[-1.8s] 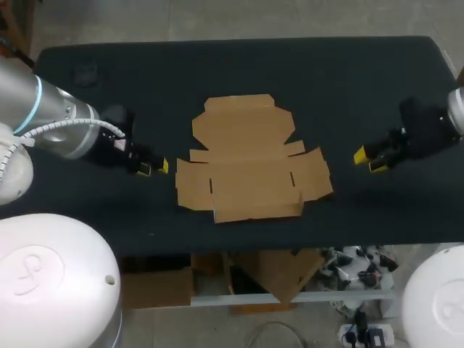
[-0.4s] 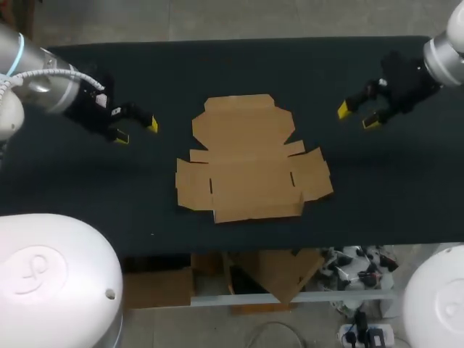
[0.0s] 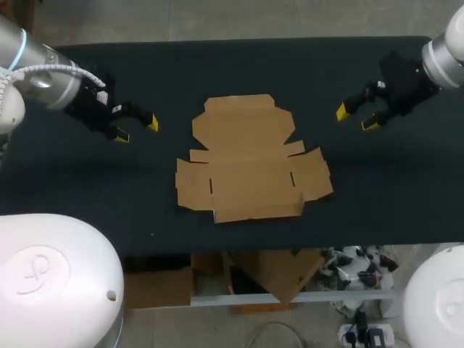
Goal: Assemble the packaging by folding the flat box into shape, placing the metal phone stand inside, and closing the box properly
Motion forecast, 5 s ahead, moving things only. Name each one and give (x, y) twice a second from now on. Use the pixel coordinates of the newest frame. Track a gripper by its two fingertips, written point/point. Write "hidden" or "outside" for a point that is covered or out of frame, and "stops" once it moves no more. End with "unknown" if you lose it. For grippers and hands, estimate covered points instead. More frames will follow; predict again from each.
left gripper: (157, 127)/(129, 139) (158, 123)/(130, 133) (157, 131)/(149, 136) (160, 140)/(159, 142) (162, 144)/(161, 146) (165, 144)/(163, 146) (172, 147)/(170, 149) (175, 150)/(173, 152) (177, 151)/(176, 153) stops
right gripper: (337, 117)/(362, 127) (338, 113)/(360, 123) (340, 117)/(346, 120) (333, 123)/(335, 125) (326, 129)/(328, 131) (325, 129)/(327, 131) (320, 132)/(323, 134) (313, 137)/(315, 140) (308, 141)/(310, 143) (304, 142)/(306, 145) (302, 143)/(304, 146)

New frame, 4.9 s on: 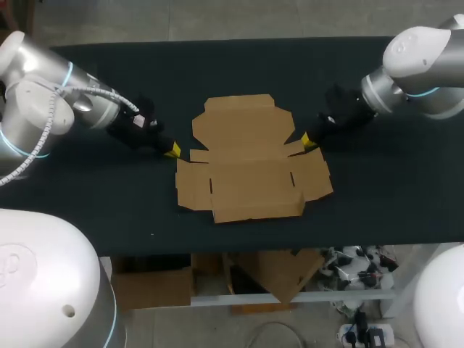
left gripper: (180, 153)/(178, 155) (182, 154)/(180, 156) (186, 155)/(184, 157) (189, 156)/(187, 158) (192, 155)/(190, 157) (196, 155)/(194, 157) (200, 153)/(198, 155) (204, 151)/(203, 153) (208, 151)/(206, 153) (211, 150)/(210, 152) (213, 151)/(212, 153)
right gripper: (302, 143)/(304, 146) (302, 143)/(304, 146) (302, 144)/(304, 146) (302, 144)/(304, 146) (300, 143)/(302, 146) (297, 143)/(299, 146) (293, 143)/(295, 146) (289, 144)/(291, 147) (286, 145)/(288, 148) (281, 146)/(283, 149) (279, 146)/(281, 149)

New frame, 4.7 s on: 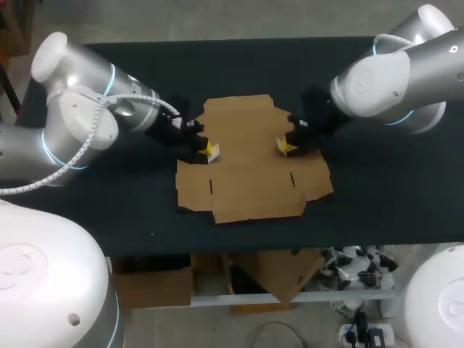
left gripper: (212, 150)/(211, 152) (214, 151)/(212, 153) (215, 152)/(214, 154) (217, 152)/(215, 154) (207, 147)/(206, 149) (197, 136)/(188, 140) (196, 129)/(170, 138) (189, 120)/(163, 132) (184, 116)/(159, 129) (180, 115)/(155, 127) (175, 114)/(151, 126)
right gripper: (279, 146)/(281, 149) (279, 146)/(281, 149) (279, 145)/(281, 148) (278, 144)/(281, 147) (297, 141)/(299, 144) (307, 133)/(311, 136) (307, 124)/(323, 133) (307, 122)/(320, 132) (303, 122)/(314, 132) (299, 119)/(308, 129) (293, 117)/(302, 127)

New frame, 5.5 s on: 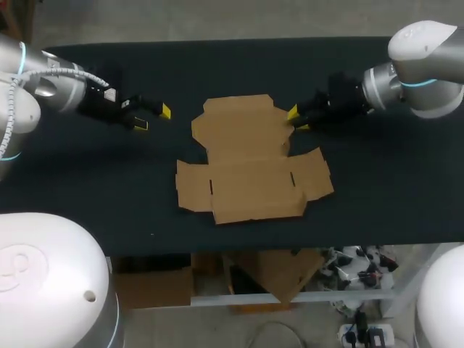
flat brown cardboard box: (251, 162) (251, 162) (251, 162) (251, 162) (250, 162) (251, 161) (253, 158) (255, 159) (255, 158) (254, 152) (252, 143)
left gripper: (170, 115)/(148, 127) (168, 116)/(145, 128) (165, 118)/(142, 129) (163, 119)/(141, 131) (163, 119)/(141, 131) (165, 120)/(143, 132) (164, 119)/(145, 130) (160, 119)/(143, 130) (159, 120)/(142, 130) (164, 116)/(150, 124) (173, 110)/(161, 113)
right gripper: (287, 116)/(296, 126) (282, 115)/(292, 126) (278, 116)/(287, 124) (275, 117)/(282, 123) (275, 118)/(278, 121) (278, 119)/(279, 120) (281, 113)/(282, 115) (284, 113)/(285, 114) (284, 112)/(286, 113) (285, 106)/(286, 107) (286, 98)/(287, 99)

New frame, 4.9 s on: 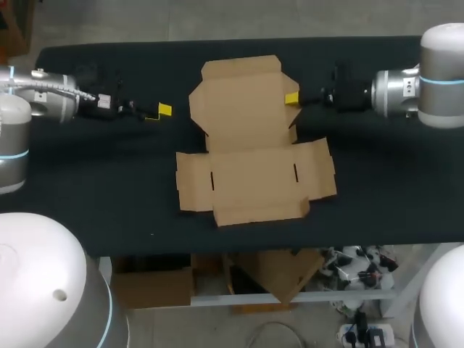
flat brown cardboard box: (252, 145) (253, 137) (251, 132) (248, 128) (245, 125) (242, 122) (240, 120) (239, 120) (239, 119) stops
left gripper: (171, 111)/(160, 115) (181, 104)/(167, 105) (187, 96)/(174, 95) (192, 92)/(184, 89) (199, 88)/(191, 87) (209, 87)/(200, 86) (214, 86)/(206, 86) (216, 86)/(209, 86) (216, 85)/(212, 85) (216, 84)/(215, 85) (216, 83)/(215, 83)
right gripper: (285, 99)/(286, 101) (288, 93)/(289, 94) (286, 88)/(286, 90) (283, 84)/(284, 86) (281, 80)/(281, 82) (278, 77)/(278, 79) (275, 76)/(275, 77) (274, 75)/(274, 76) (273, 74)/(274, 76) (273, 74)/(273, 75) (278, 75)/(279, 78)

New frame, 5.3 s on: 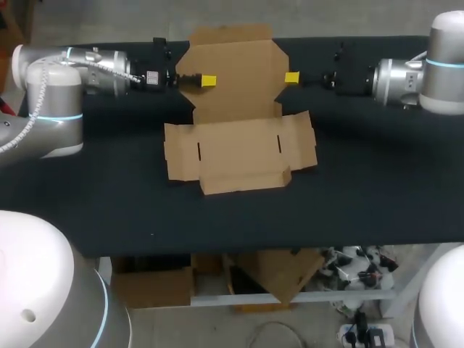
flat brown cardboard box: (238, 113) (239, 104) (240, 101) (241, 99) (241, 99) (241, 99) (244, 97) (246, 96) (249, 95) (250, 96) (254, 95)
left gripper: (216, 80)/(215, 81) (217, 72)/(215, 74) (219, 70)/(217, 71) (221, 67)/(220, 68) (221, 67)/(220, 68) (221, 67)/(220, 68) (224, 66)/(223, 67) (227, 65)/(226, 66) (231, 64)/(229, 65) (230, 67)/(228, 68) (233, 68)/(232, 70)
right gripper: (285, 77)/(287, 80) (303, 91)/(305, 94) (308, 103)/(310, 106) (314, 115)/(314, 117) (314, 115)/(314, 117) (318, 124)/(318, 126) (312, 135)/(312, 137) (305, 145)/(306, 147) (299, 156)/(299, 158) (299, 162)/(299, 164) (302, 167)/(303, 170)

